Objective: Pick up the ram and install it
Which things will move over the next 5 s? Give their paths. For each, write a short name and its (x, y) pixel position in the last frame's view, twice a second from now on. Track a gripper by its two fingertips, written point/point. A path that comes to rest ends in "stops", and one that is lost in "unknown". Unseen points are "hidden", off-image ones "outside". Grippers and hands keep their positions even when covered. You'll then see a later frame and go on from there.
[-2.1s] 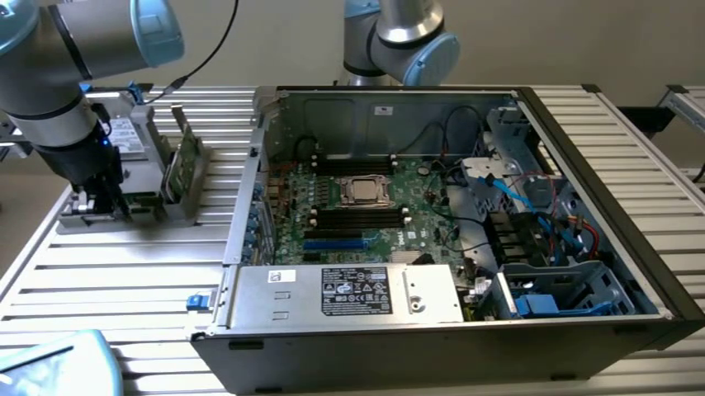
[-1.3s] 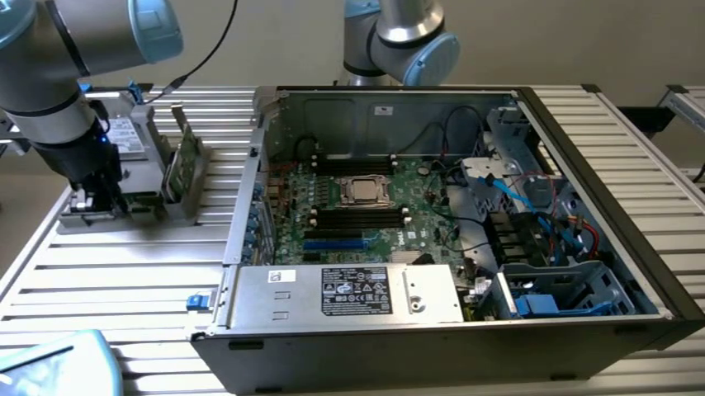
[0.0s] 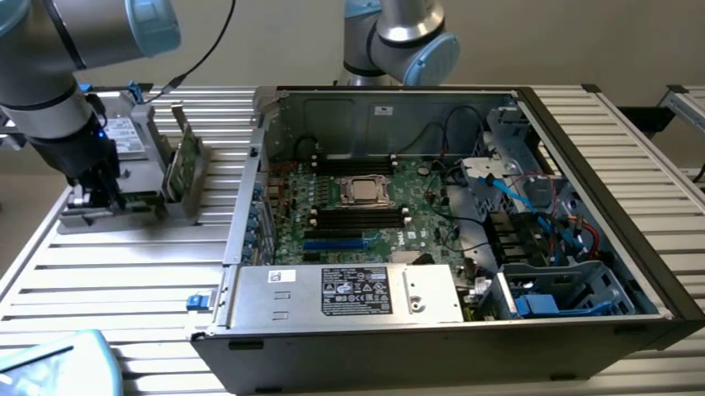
green RAM stick: (105, 211) (104, 210) (104, 208) (103, 206) (103, 205) (102, 203) (100, 202) (98, 200) (96, 197) (94, 194) (91, 190)
gripper: (116, 206)/(116, 207) (115, 205)/(115, 206) (115, 204)/(115, 205) (114, 202)/(114, 204) (113, 201)/(113, 202) (112, 199)/(112, 201) (111, 198)/(111, 199) (110, 196)/(109, 197) (108, 193)/(108, 194) (105, 189)/(105, 191) (103, 185)/(102, 186)

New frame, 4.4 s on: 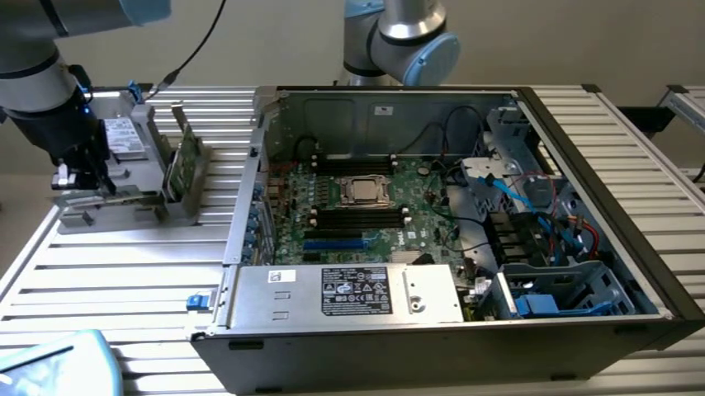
green RAM stick: (95, 195) (92, 191) (89, 186) (86, 182) (82, 178) (78, 173) (72, 168) (67, 162) (65, 158) (65, 155) (68, 151)
gripper: (106, 190)/(106, 191) (103, 186)/(103, 187) (100, 182)/(100, 183) (97, 177)/(96, 178) (93, 172)/(92, 174) (89, 167)/(88, 169) (84, 162)/(84, 163) (80, 156)/(80, 158) (78, 153)/(78, 155) (80, 150)/(79, 151) (83, 145)/(83, 147)

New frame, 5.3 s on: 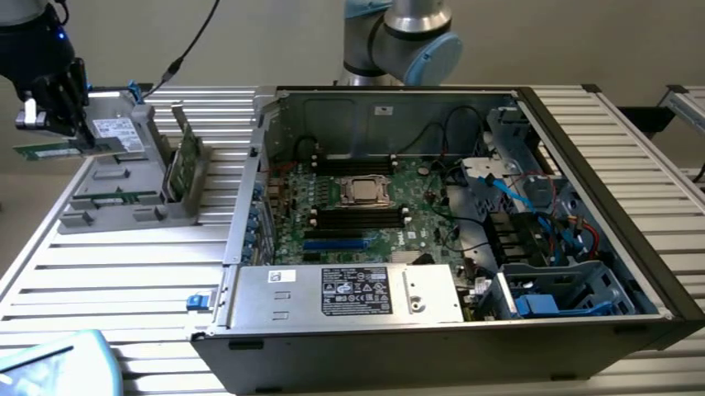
green RAM stick: (69, 148) (72, 144) (74, 139) (75, 135) (81, 132) (85, 130) (89, 128) (96, 126) (101, 125) (106, 124) (110, 123)
gripper: (85, 142)/(84, 143) (88, 137)/(87, 139) (89, 132)/(89, 133) (90, 128)/(90, 129) (99, 126)/(98, 128) (104, 125)/(103, 126) (106, 121)/(105, 123) (114, 121)/(114, 122) (119, 120)/(119, 121) (123, 119)/(123, 120) (128, 119)/(127, 120)

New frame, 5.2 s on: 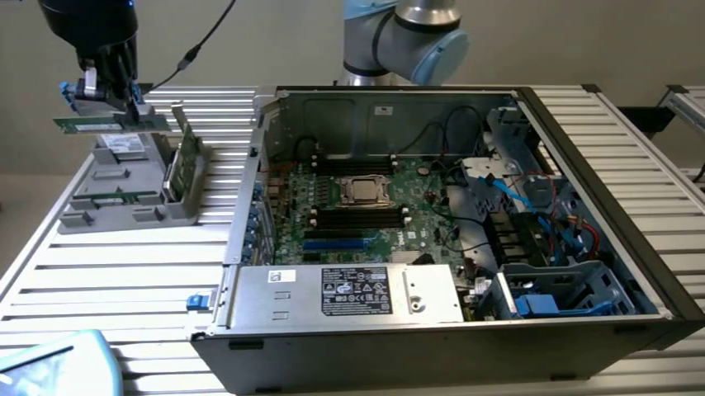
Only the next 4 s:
green RAM stick: (112, 123) (121, 120) (129, 118) (139, 114) (149, 111) (159, 108) (173, 103) (189, 98) (202, 93)
gripper: (130, 118)/(129, 120) (137, 116)/(137, 117) (147, 113)/(147, 114) (157, 110)/(157, 111) (169, 106)/(168, 108) (181, 102)/(180, 103) (194, 97)/(194, 98) (210, 91)/(210, 93) (228, 89)/(228, 90)

